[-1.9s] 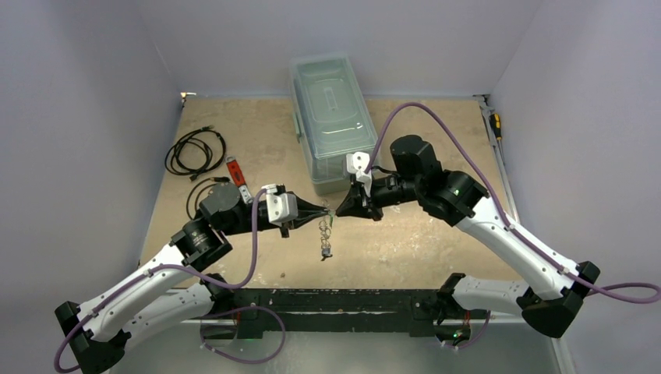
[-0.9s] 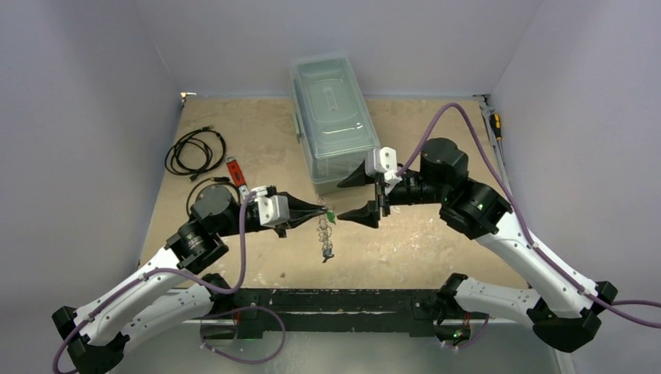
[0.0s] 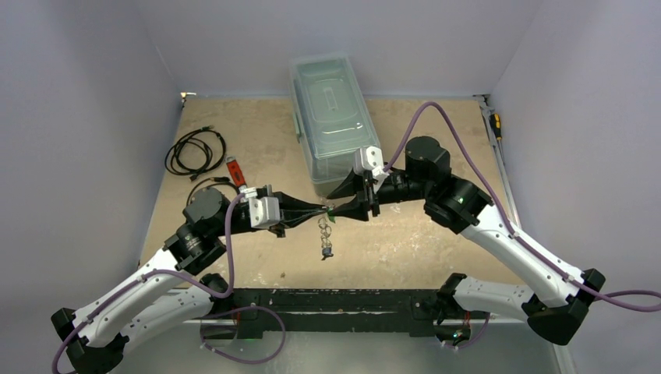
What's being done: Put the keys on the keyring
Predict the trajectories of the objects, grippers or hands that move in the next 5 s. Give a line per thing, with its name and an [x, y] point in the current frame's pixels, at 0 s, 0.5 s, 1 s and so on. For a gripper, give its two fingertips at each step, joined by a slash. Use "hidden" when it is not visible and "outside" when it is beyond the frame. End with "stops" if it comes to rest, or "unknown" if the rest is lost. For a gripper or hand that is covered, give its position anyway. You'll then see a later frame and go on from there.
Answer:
metal keyring plate with small rings: [325, 224] [324, 224] [322, 224] [332, 220] [342, 216] [341, 221] [339, 226] [341, 229] [340, 226] [335, 218] [333, 215]
key with green tag: [330, 216] [330, 215] [326, 223] [337, 220] [348, 217] [349, 220] [349, 224] [350, 225] [348, 220] [342, 209] [336, 207]
key with blue head: [326, 252] [325, 251] [317, 253] [329, 247] [342, 241] [338, 246] [334, 251] [337, 256] [336, 253] [336, 244] [340, 240]
robot's left gripper: [326, 207]/[327, 208] [326, 205]/[326, 206] [324, 201]/[326, 209] [320, 189]/[324, 211] [335, 192]/[337, 208] [345, 202]/[346, 213] [346, 201]/[346, 211] [348, 205]/[348, 212] [347, 209]/[347, 210] [337, 201]/[338, 202] [329, 194]/[329, 196]
robot's right gripper: [328, 212]/[327, 198] [327, 208]/[326, 205] [325, 210]/[325, 209] [330, 207]/[330, 207] [347, 203]/[347, 203] [350, 208]/[350, 208] [347, 212]/[347, 212] [347, 213]/[347, 213] [348, 212]/[348, 210] [352, 209]/[359, 179] [354, 200]/[369, 171]

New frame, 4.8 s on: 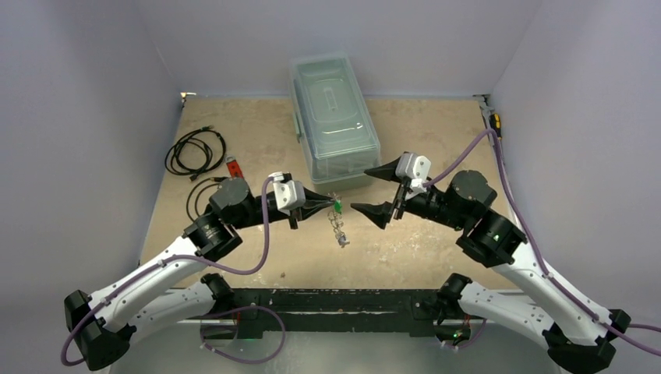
metal keyring plate with small rings: [335, 215] [329, 216] [328, 227] [330, 234] [330, 232] [328, 228] [327, 225] stops
key with green tag: [338, 207] [333, 207] [335, 221] [336, 224] [336, 225] [335, 224] [333, 222] stops
key with blue head: [342, 240] [335, 241] [327, 257] [326, 262] [326, 259] [325, 255] [322, 253] [327, 253] [324, 250] [331, 254] [324, 253]
robot's left gripper: [334, 199]/[334, 201] [322, 189]/[323, 190] [333, 212]/[333, 214] [331, 217]/[331, 219] [331, 217]/[331, 219] [330, 212]/[330, 213] [330, 210]/[330, 211] stops
robot's right gripper: [351, 202]/[364, 171] [356, 198]/[372, 169] [344, 212]/[348, 179] [341, 224]/[340, 208] [337, 219]/[336, 211] [335, 214]/[335, 214] [336, 219]/[335, 208] [334, 221]/[332, 204] [329, 216]/[328, 208] stops

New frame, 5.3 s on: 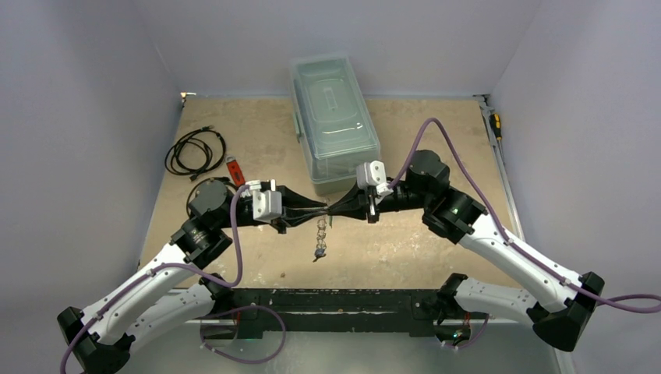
metal keyring plate with small rings: [322, 224] [339, 215] [346, 216] [342, 219] [338, 222] [339, 221] [336, 215] [328, 216] stops
key with green tag: [330, 219] [345, 209] [353, 211] [351, 215] [348, 219] [344, 216] [340, 210] [336, 211] [332, 212] stops
key with blue head: [319, 252] [337, 241] [345, 241] [341, 246] [337, 251] [343, 244] [334, 241] [313, 240] [310, 245] [324, 250] [330, 248]
robot's left gripper: [328, 205]/[328, 210] [325, 195]/[327, 217] [336, 193]/[336, 210] [342, 201]/[341, 214] [343, 205]/[342, 213] [343, 209]/[343, 210] [336, 202]/[336, 203] [331, 200]/[331, 201] [323, 200]/[323, 201] stops
robot's right gripper: [327, 210]/[327, 210] [342, 197]/[342, 197] [350, 203]/[350, 203] [346, 209]/[346, 209] [344, 211]/[344, 211] [342, 212]/[342, 212] [346, 209]/[350, 183] [343, 202]/[348, 178] [337, 203]/[339, 183] [331, 199]/[332, 190] [330, 196]/[330, 196]

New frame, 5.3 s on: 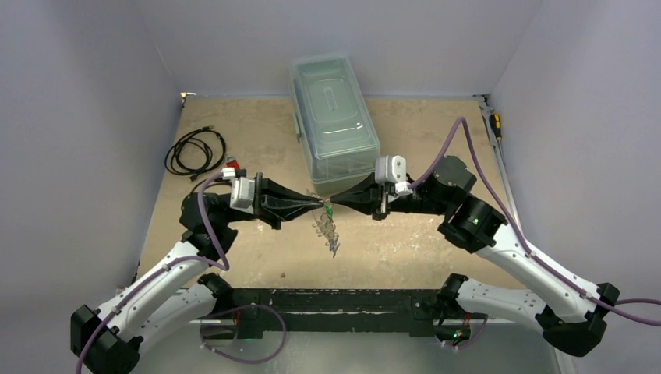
key with blue head: [334, 247] [335, 248] [321, 247] [314, 247] [311, 243] [318, 243] [313, 246] [314, 246] [318, 239] [325, 233] [329, 248]
robot's left gripper: [322, 200]/[322, 201] [322, 199]/[322, 201] [320, 197]/[320, 199] [320, 196]/[320, 198] [320, 197]/[320, 198] [320, 195]/[320, 197] [319, 194]/[320, 195] [319, 193]/[319, 195] [318, 193]/[319, 195] [319, 186]/[321, 203] [329, 203]/[330, 211]
robot's right gripper: [331, 198]/[331, 198] [330, 199]/[330, 199] [328, 201]/[328, 201] [327, 211]/[329, 190] [320, 205]/[321, 194] [321, 205]/[322, 191] [322, 203]/[323, 194] [319, 201]/[319, 194] [317, 200]/[317, 200] [327, 197]/[327, 197] [334, 208]/[334, 207]

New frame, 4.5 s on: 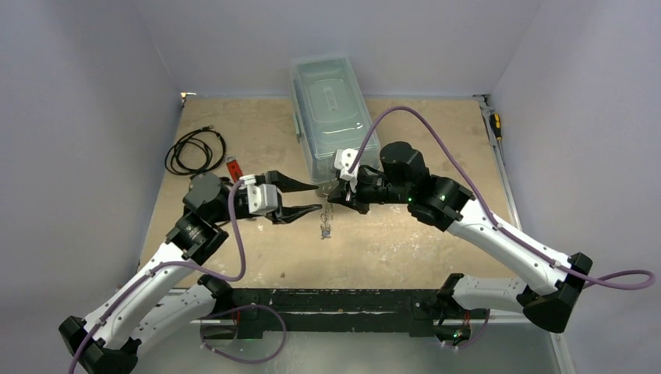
metal keyring plate with small rings: [327, 206] [333, 221] [329, 215] [328, 215] [327, 216] [327, 213] [327, 212] [325, 213] [318, 215] [317, 216] [325, 216]
key with blue head: [325, 232] [329, 247] [324, 237] [326, 242] [328, 247] [328, 241] [328, 241] [325, 240] [318, 244] [317, 240] [323, 231]
robot's left gripper: [320, 187]/[322, 203] [330, 204]/[330, 212] [332, 208]/[332, 213] [331, 205]/[331, 206] [328, 200]/[329, 202] [327, 199]/[327, 200] [327, 198]/[327, 200] stops
robot's right gripper: [328, 198]/[328, 198] [333, 208]/[333, 208] [332, 212]/[332, 212] [332, 221]/[333, 194] [335, 209]/[338, 189] [333, 203]/[335, 194] [334, 200]/[334, 200] [331, 201]/[331, 201] [326, 202]/[326, 202] [323, 203]/[324, 199] [322, 204]/[323, 191]

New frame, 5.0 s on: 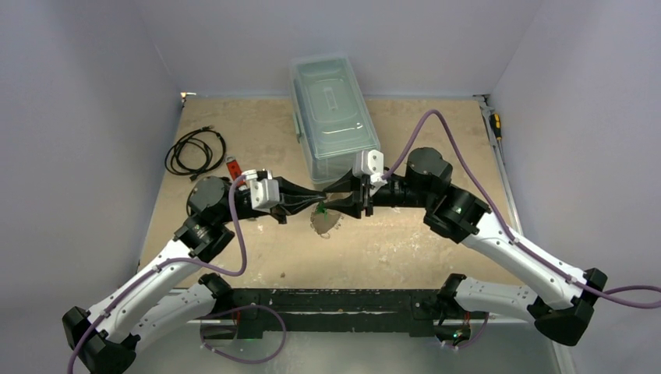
metal keyring plate with small rings: [325, 216] [324, 218] [313, 209] [314, 206] [313, 212] [308, 209] [315, 214] [324, 214] [333, 215] stops
key with green tag: [321, 208] [321, 206] [322, 204] [320, 202] [313, 199] [310, 200] [320, 208] [328, 209] [337, 209] stops
key with blue head: [323, 231] [316, 241] [302, 237] [305, 225] [312, 243] [301, 231] [306, 232] [318, 235] [330, 238] [337, 242] [341, 244]
robot's left gripper: [326, 193]/[326, 195] [324, 190]/[325, 191] [321, 185]/[322, 187] [318, 183]/[318, 184] [316, 183]/[317, 184] [315, 183]/[315, 184] [316, 174]/[321, 197] [331, 189]/[330, 208] [337, 197]/[336, 208] [341, 198]/[340, 205] [342, 196]/[342, 198]
robot's right gripper: [322, 204]/[323, 191] [327, 205]/[330, 192] [325, 197]/[328, 187] [321, 194]/[323, 187] [317, 195]/[318, 189] [315, 191]/[315, 191] [322, 194]/[322, 193] [338, 199]/[338, 198] [341, 203]/[341, 203] [341, 202]/[341, 202] [342, 201]/[343, 197]

